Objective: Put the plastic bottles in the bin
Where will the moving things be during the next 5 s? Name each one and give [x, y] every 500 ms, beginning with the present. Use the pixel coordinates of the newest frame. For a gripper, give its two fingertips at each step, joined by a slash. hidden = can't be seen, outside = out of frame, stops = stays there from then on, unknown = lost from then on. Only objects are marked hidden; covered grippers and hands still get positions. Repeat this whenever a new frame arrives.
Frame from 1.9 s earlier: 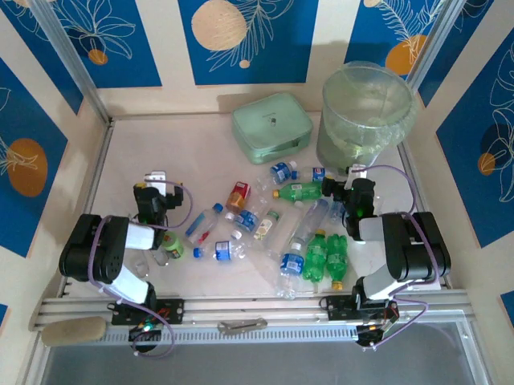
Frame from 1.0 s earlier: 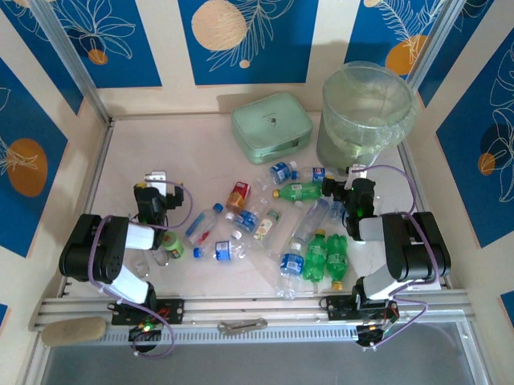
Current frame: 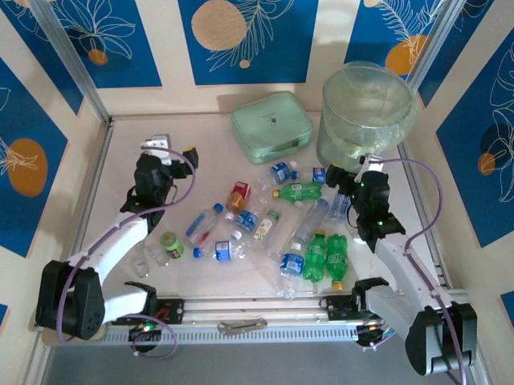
clear bottle with blue cap: [340, 206] [340, 206] [340, 206] [340, 205] [345, 192] [351, 178] [362, 127] [373, 91] [371, 85] [359, 95] hidden
robot's left gripper: [160, 150]/[190, 148] [210, 172]/[236, 173] [224, 174]/[249, 175] [224, 174]/[249, 176] [223, 174]/[248, 175] [206, 180]/[228, 174] [202, 178]/[223, 171] [199, 180]/[222, 174] [199, 183]/[222, 178] stops
robot's right gripper: [336, 166]/[363, 173] [330, 198]/[353, 208] [336, 201]/[355, 211] [333, 200]/[350, 209] [336, 196]/[349, 203] [343, 177]/[355, 183] [357, 136]/[370, 142] [374, 75]/[385, 82] [359, 91]/[369, 97] [352, 88]/[371, 98] [353, 69]/[375, 79]

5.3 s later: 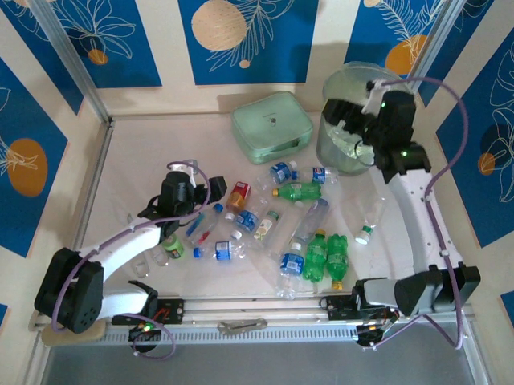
blue-capped bottle with pink flower label: [203, 225] [203, 225] [203, 225] [203, 225] [203, 223] [204, 209] [210, 183] [224, 180] [237, 178] [251, 176] [278, 152]
robot's left gripper: [197, 185]/[221, 180] [191, 193]/[217, 191] [189, 218]/[216, 218] [189, 226]/[215, 231] [191, 228]/[209, 232] [196, 224]/[207, 226] [208, 191]/[218, 193] [241, 177]/[248, 180] [248, 183]/[256, 186] [247, 183]/[257, 187] [230, 183]/[253, 190]
robot's right gripper: [329, 104]/[354, 110] [298, 160]/[322, 165] [293, 158]/[316, 163] [293, 158]/[317, 163] [294, 158]/[317, 164] [294, 158]/[317, 164] [272, 162]/[292, 166] [245, 164]/[262, 165] [242, 167]/[258, 168] [243, 167]/[254, 168] [258, 162]/[269, 164]

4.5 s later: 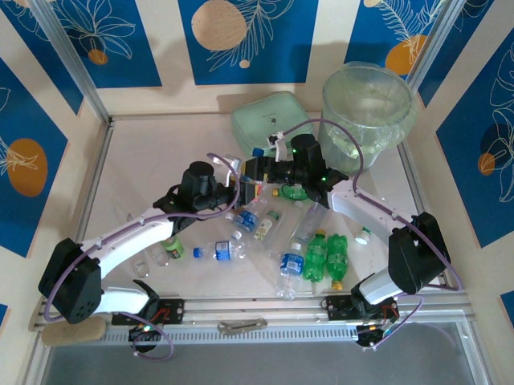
blue-capped bottle with pink flower label: [251, 176] [278, 152] [305, 128] [343, 106] [380, 84] [368, 96] [361, 103] hidden hidden hidden hidden
robot's left gripper: [247, 183]/[257, 187] [231, 183]/[253, 190] [194, 188]/[219, 183] [200, 192]/[224, 188] [203, 195]/[227, 191] [204, 195]/[228, 191] [204, 195]/[228, 192] [207, 193]/[230, 189] [216, 190]/[238, 188] stops
robot's right gripper: [243, 167]/[254, 168] [258, 163]/[269, 165] [299, 115]/[313, 116] [357, 66]/[377, 68] [375, 72]/[393, 77] [359, 94]/[374, 100] [351, 88]/[378, 99] [351, 78]/[380, 87] [339, 150]/[366, 161] [353, 185]/[378, 201] [370, 194]/[393, 213]

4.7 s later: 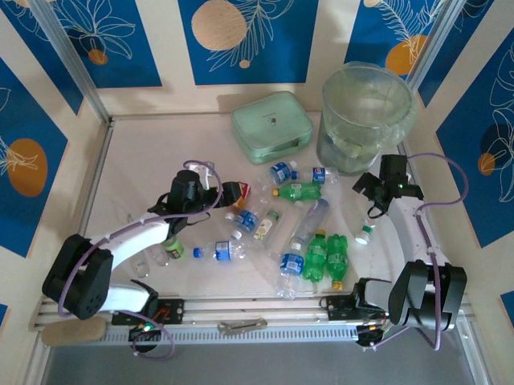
clear bottle with green neck band: [371, 219] [370, 219] [370, 218] [371, 212] [377, 184] [384, 155] [388, 130] [380, 117] [372, 104] hidden hidden
robot's right gripper: [365, 188]/[390, 206] [367, 197]/[390, 215] [363, 204]/[382, 220] [365, 206]/[379, 217] [371, 196]/[383, 207] [385, 166]/[397, 178] [392, 96]/[404, 107] [383, 57]/[396, 67] [368, 80]/[382, 87] [355, 87]/[377, 97] [343, 66]/[372, 77]

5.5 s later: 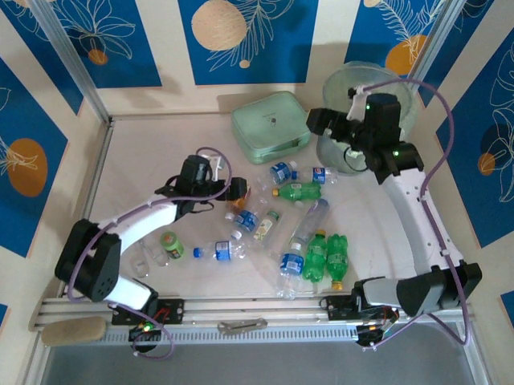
red and orange bottle: [237, 200] [237, 200] [236, 199] [234, 198] [231, 197] [233, 189] [243, 176] [250, 173] [253, 175] [288, 147] [338, 101]
green bottle with yellow cap: [337, 260] [337, 260] [338, 260] [343, 261] [348, 262] stops
green bottle with yellow cap: [315, 257] [315, 257] [316, 258] [320, 259] [324, 260] [325, 260] [324, 259] [325, 260] stops
blue-label bottle with blue cap: [221, 251] [221, 251] [220, 252] [218, 255] [216, 258] stops
blue-label bottle with white cap: [249, 218] [248, 218] [248, 220] [246, 223] [244, 227] stops
robot's left gripper: [221, 185]/[244, 185] [229, 192]/[253, 195] [226, 195]/[247, 198] [218, 207]/[239, 212] [219, 209]/[233, 211] [223, 197]/[237, 200] [241, 183]/[253, 186] [251, 185]/[261, 187] [250, 187]/[263, 190] [227, 184]/[246, 183] [216, 190]/[237, 185]
robot's right gripper: [312, 115]/[339, 121] [297, 168]/[319, 177] [298, 165]/[319, 176] [297, 164]/[319, 175] [296, 164]/[318, 176] [289, 166]/[310, 176] [258, 163]/[273, 169] [246, 163]/[261, 168] [247, 166]/[258, 169] [276, 144]/[288, 147] [337, 89]/[352, 93]

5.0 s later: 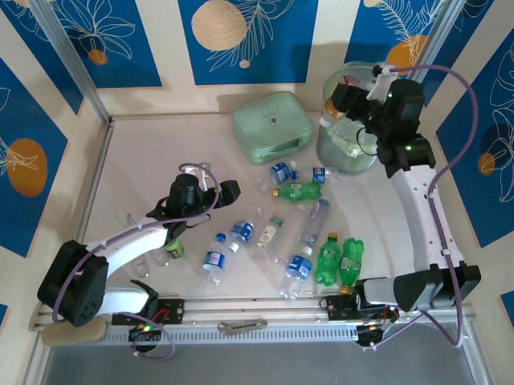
red and orange bottle: [338, 101] [378, 77] [364, 100] [353, 117] hidden [351, 120] stops
green bottle with yellow cap: [350, 263] [350, 263] [350, 263] [350, 263] [350, 263] [350, 263] [350, 263] [348, 261] [345, 259] [345, 256] [348, 236]
green bottle with yellow cap: [328, 261] [328, 261] [328, 261] [328, 261] [328, 261] [328, 261] [328, 261] [325, 260] [321, 259] stops
robot's left gripper: [216, 190]/[237, 185] [215, 193]/[236, 188] [214, 194]/[236, 190] [214, 194]/[236, 190] [216, 193]/[238, 190] [223, 194]/[243, 192] stops
robot's right gripper: [338, 88]/[353, 92] [376, 65]/[393, 71] [362, 88]/[377, 94] [358, 77]/[383, 87] [356, 94]/[384, 104] [327, 180]/[353, 190] [340, 230]/[363, 245] [345, 246]/[364, 265] [338, 249]/[355, 265] [336, 247]/[352, 262] [344, 231]/[357, 242]

